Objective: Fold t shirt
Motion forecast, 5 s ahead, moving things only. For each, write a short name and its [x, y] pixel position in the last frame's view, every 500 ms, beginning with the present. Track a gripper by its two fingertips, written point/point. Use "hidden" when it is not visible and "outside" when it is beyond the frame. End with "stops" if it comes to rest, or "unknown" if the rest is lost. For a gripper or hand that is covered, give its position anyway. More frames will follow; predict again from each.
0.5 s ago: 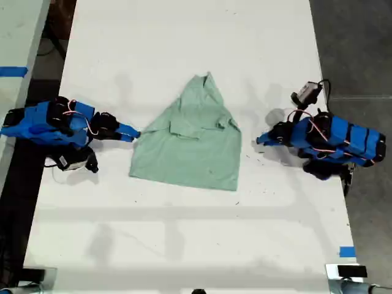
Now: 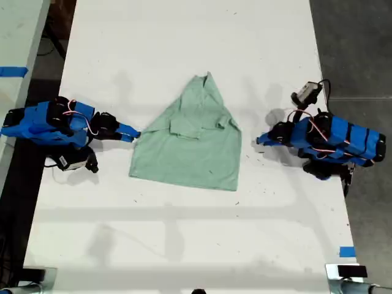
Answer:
light green t-shirt: [191, 143] [191, 143] [191, 143] [191, 143] [191, 143] [193, 142] [194, 145] [195, 148] [196, 151] stops
robot's left gripper: [136, 140]/[138, 138] [136, 140]/[138, 138] [136, 140]/[138, 138] [135, 152]/[136, 151] [137, 143]/[138, 143] [137, 143]/[138, 142] [136, 142]/[137, 141] [136, 142]/[137, 141] [136, 142]/[137, 141] [135, 145]/[138, 142] [134, 146]/[138, 144]
robot's right gripper: [263, 141]/[267, 143] [263, 141]/[267, 143] [263, 141]/[267, 143] [259, 142]/[262, 143] [251, 142]/[259, 143] [239, 150]/[251, 149] [241, 142]/[242, 142] [212, 159]/[219, 157] [213, 155]/[226, 151] [254, 154]/[255, 154] [259, 153]/[260, 153]

